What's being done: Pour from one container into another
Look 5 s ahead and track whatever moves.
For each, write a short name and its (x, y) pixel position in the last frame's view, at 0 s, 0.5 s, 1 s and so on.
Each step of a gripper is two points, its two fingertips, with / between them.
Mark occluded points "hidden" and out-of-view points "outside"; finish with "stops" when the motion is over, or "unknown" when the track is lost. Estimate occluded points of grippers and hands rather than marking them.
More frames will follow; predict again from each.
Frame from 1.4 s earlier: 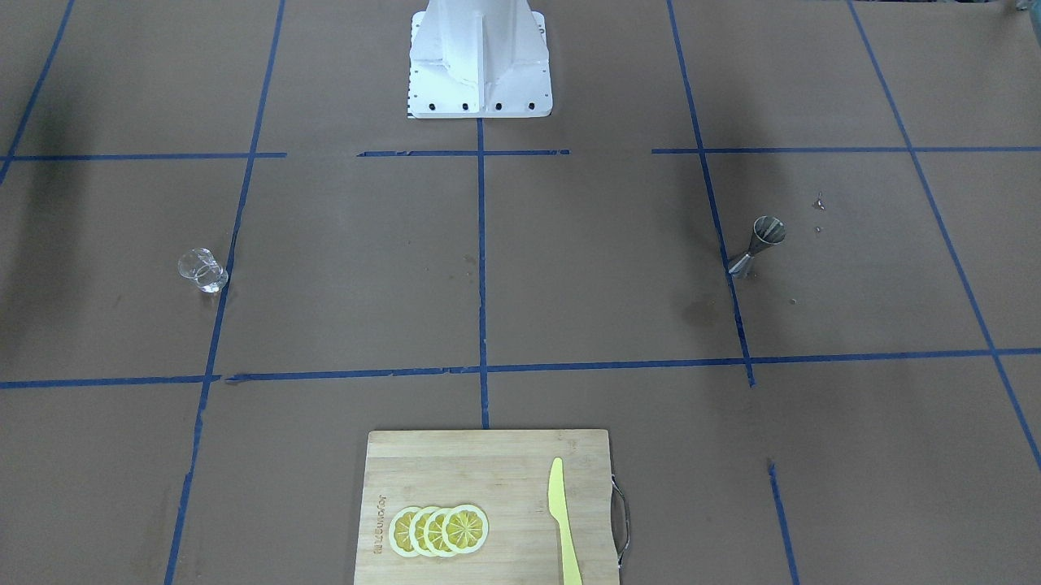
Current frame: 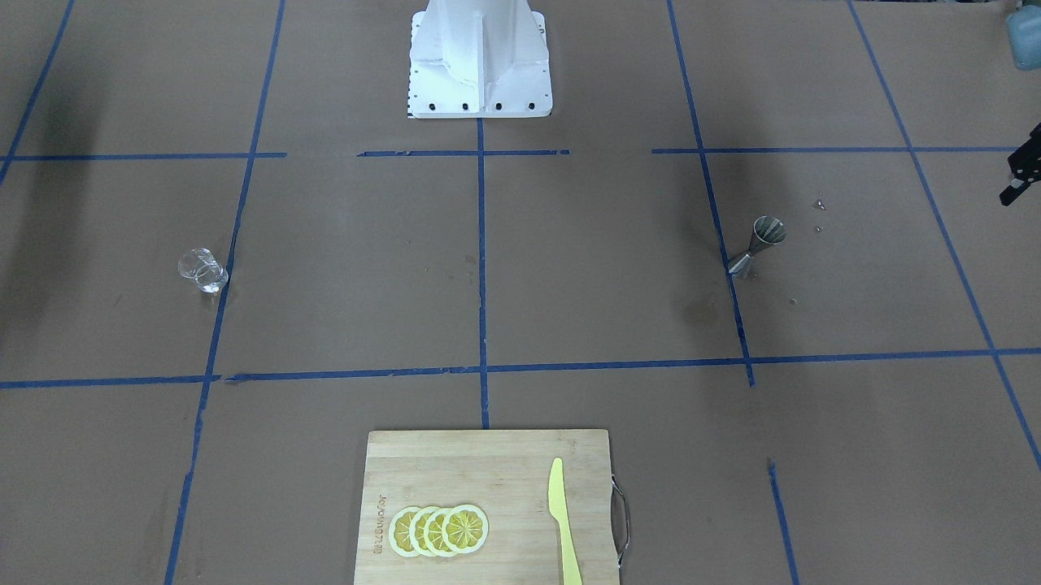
robot's left gripper: outside/(1007, 202) (936, 236)/(877, 214) (880, 220)/(819, 206) (842, 209)/(780, 203) (817, 210)/(757, 207) (799, 226)/(742, 226) (794, 242)/(738, 243) (788, 251)/(736, 252) (784, 254)/(736, 255) (779, 259)/(733, 260) (774, 263)/(739, 263)

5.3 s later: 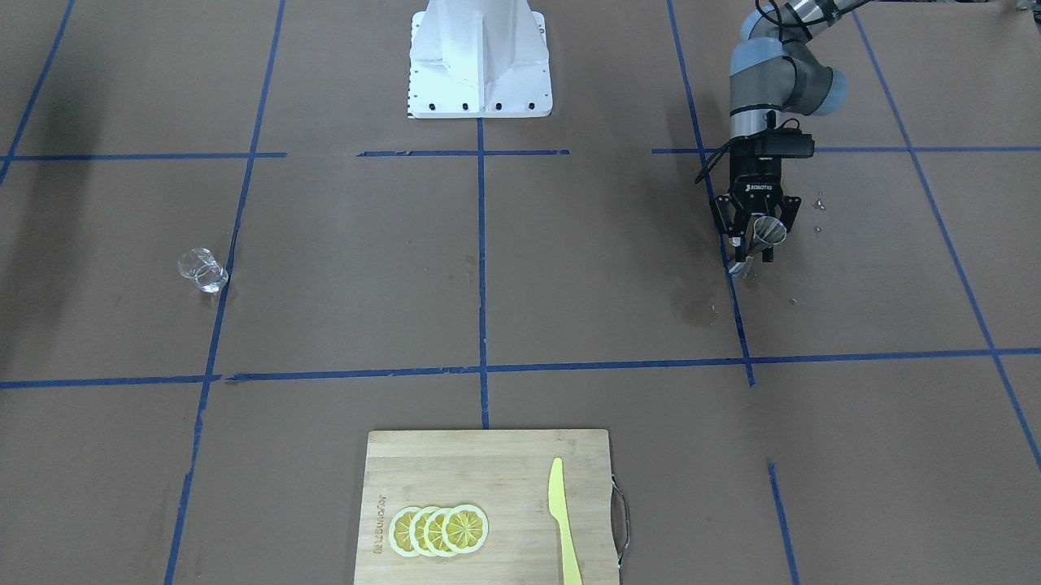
metal jigger: (756, 244) (758, 240) (761, 237) (694, 225) (604, 222) (552, 228) (546, 237) stops
robot's left gripper: (769, 263)/(740, 263) (761, 263)/(749, 262) (761, 255)/(749, 254) (714, 241)/(700, 240) (592, 246)/(578, 243) (550, 248)/(537, 244) (550, 259)/(536, 255) stops
robot's right gripper: outside outside outside outside (50, 189)/outside (180, 207)/(125, 229) (225, 210)/(170, 226) (229, 214)/(171, 223) (239, 227)/(181, 233) (245, 239)/(188, 244) (247, 258)/(190, 262)

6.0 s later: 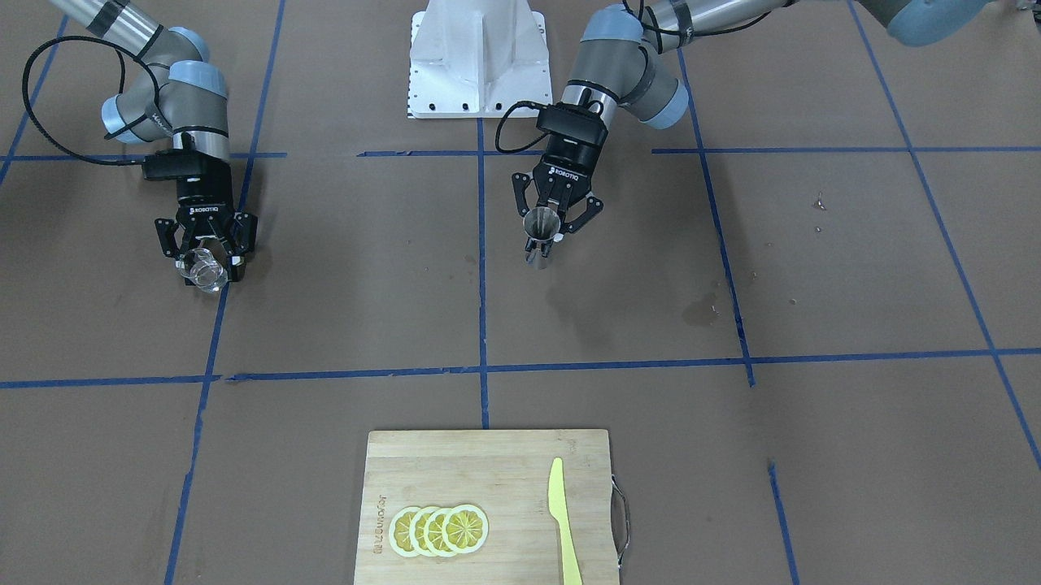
metal jigger: (540, 236) (535, 230) (531, 224) (526, 218) (507, 208) (486, 198) (473, 197) (464, 204) (458, 208) stops
small clear glass cup: (203, 270) (225, 253) (247, 235) (269, 218) (319, 192) (372, 165) (403, 154) (418, 152) (429, 151) stops
robot's left gripper: (543, 258)/(530, 254) (543, 258)/(530, 254) (543, 257)/(530, 252) (526, 240)/(515, 234) (522, 235)/(510, 229) (489, 218)/(478, 211) (469, 222)/(459, 215) (462, 228)/(451, 222) stops
robot's right gripper: (233, 285)/(190, 288) (227, 287)/(194, 290) (243, 262)/(205, 268) (288, 240)/(248, 247) (358, 211)/(319, 219) (404, 177)/(366, 184) (428, 170)/(391, 175) (438, 169)/(403, 172) stops

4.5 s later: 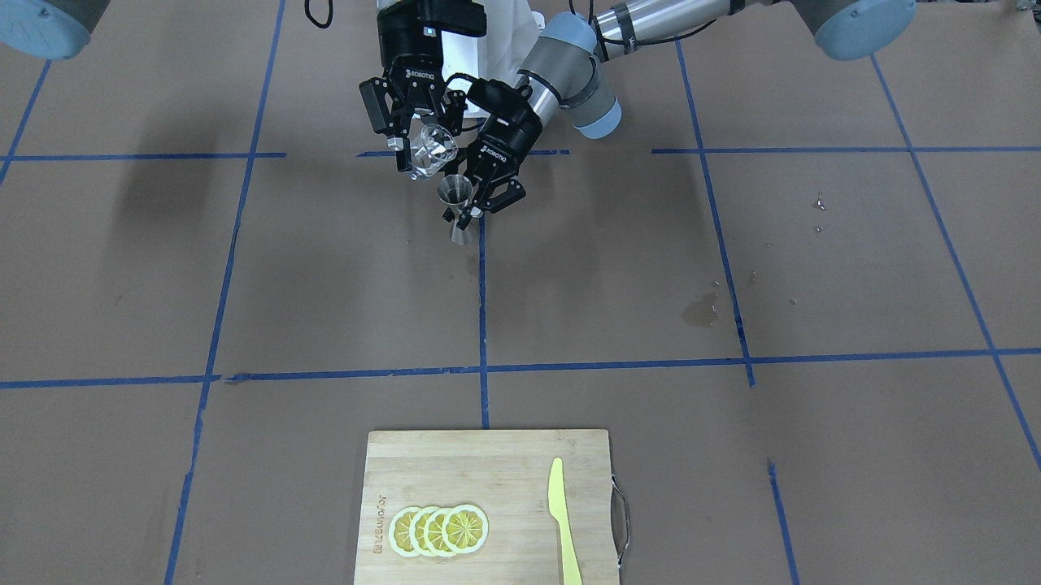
robot's right gripper: (438, 171)/(407, 170) (432, 172)/(404, 170) (424, 171)/(397, 168) (419, 173)/(395, 170) (417, 174)/(395, 170) (413, 176)/(393, 171) stops

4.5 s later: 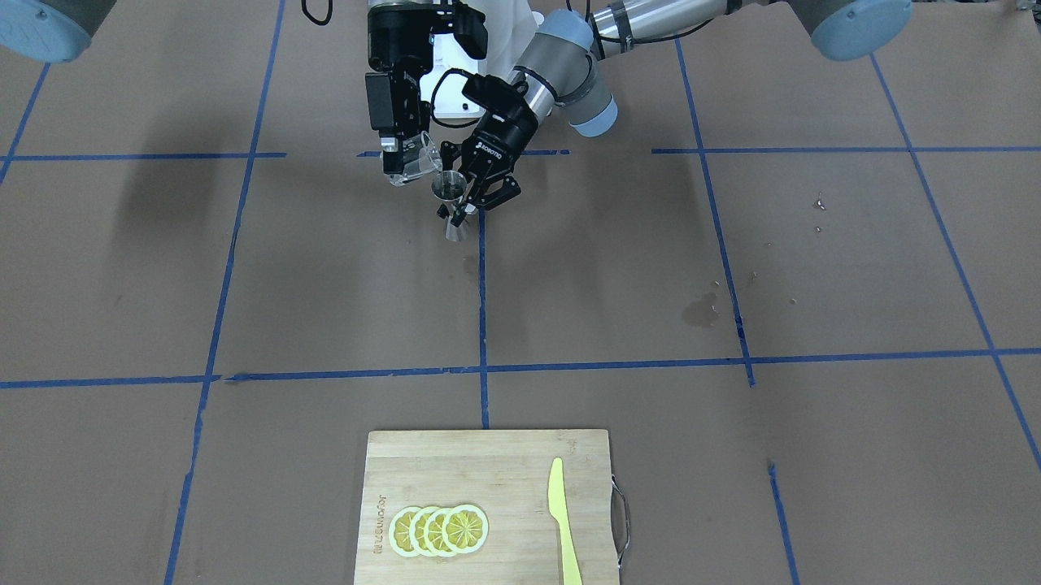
metal jigger: (451, 205) (447, 206) (444, 206) (440, 206) (440, 206) (441, 206) (442, 206) (491, 210) (576, 206) (673, 197) (778, 193)
small clear glass cup: (413, 159) (412, 160) (412, 161) (412, 161) (410, 158) (409, 154) (407, 150) (370, 145) (323, 152) (277, 168) (263, 176)
robot's left gripper: (451, 225)/(440, 219) (447, 227)/(436, 220) (444, 227)/(433, 220) (441, 228)/(430, 221) (441, 228)/(430, 222) (440, 228)/(430, 221) (441, 227)/(430, 220) (483, 233)/(471, 227) (567, 224)/(553, 219) (671, 218)/(656, 215) (799, 213)/(785, 210)
robot's right gripper: (409, 178)/(393, 173) (407, 179)/(393, 173) (404, 179)/(392, 173) (403, 179)/(392, 172) (400, 178)/(391, 171) (403, 176)/(391, 168) (409, 175)/(385, 168) (378, 166)/(342, 164) (357, 172)/(317, 174) (298, 189)/(260, 193) (285, 195)/(248, 199)

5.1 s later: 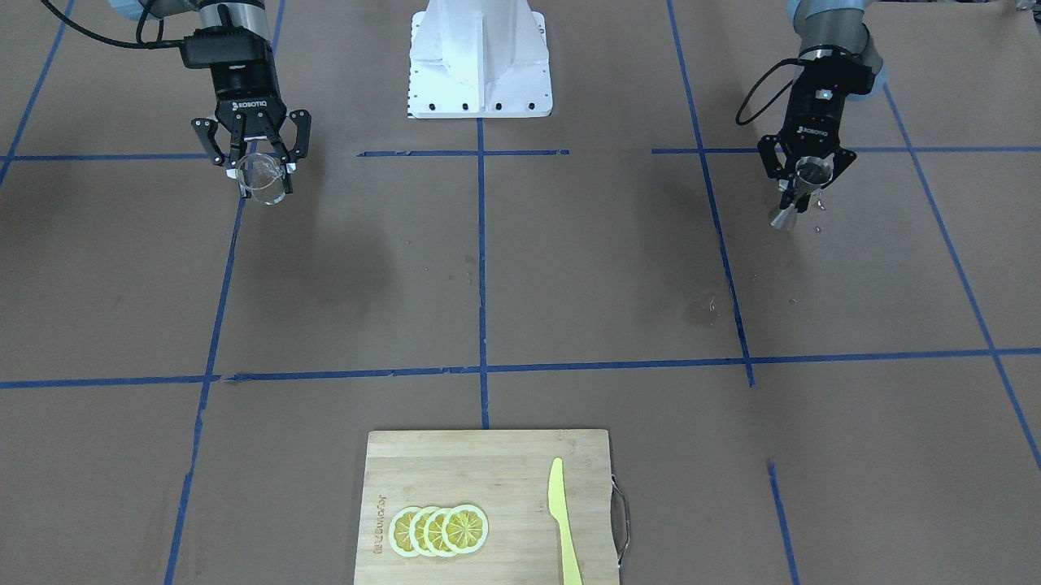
metal jigger: (802, 192) (849, 207) (843, 215) (833, 218) (830, 219) stops
robot's left gripper: (813, 215)/(799, 212) (853, 228)/(840, 227) (843, 231)/(830, 230) (833, 235)/(821, 234) (831, 236)/(819, 235) (827, 236)/(815, 234) (824, 236)/(812, 234) (823, 236)/(810, 234) (839, 233)/(796, 228) (839, 233)/(795, 226) (837, 229)/(790, 220)

